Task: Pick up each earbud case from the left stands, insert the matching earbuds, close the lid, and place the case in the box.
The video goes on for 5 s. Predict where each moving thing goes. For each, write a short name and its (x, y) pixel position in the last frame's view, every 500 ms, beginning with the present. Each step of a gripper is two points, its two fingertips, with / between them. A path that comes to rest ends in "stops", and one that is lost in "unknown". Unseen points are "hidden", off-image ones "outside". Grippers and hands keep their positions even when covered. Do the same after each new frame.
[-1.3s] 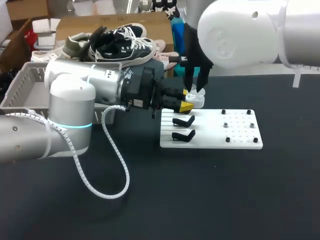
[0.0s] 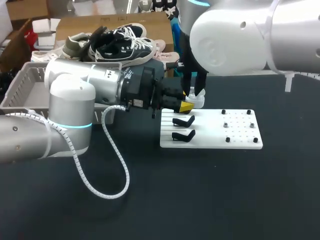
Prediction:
white earbud case: (194, 98) (194, 98) (194, 98) (194, 98) (194, 98) (194, 98) (194, 98) (193, 98) (174, 91) (136, 83) (96, 82)
robot's left gripper: (194, 98)/(193, 105) (194, 98)/(193, 105) (194, 99)/(193, 105) (194, 98)/(193, 105) (194, 98)/(193, 105) (194, 98)/(193, 105) (194, 98)/(193, 105) (193, 98)/(193, 105) (174, 91)/(174, 97) (134, 82)/(136, 87) (92, 84)/(96, 87)
robot's right gripper: (189, 94)/(195, 94) (189, 95)/(194, 95) (184, 96)/(200, 95) (192, 81)/(224, 83) (204, 79)/(236, 84) (201, 88)/(232, 92) (201, 91)/(233, 95) (209, 81)/(242, 88) (228, 88)/(261, 95) stops

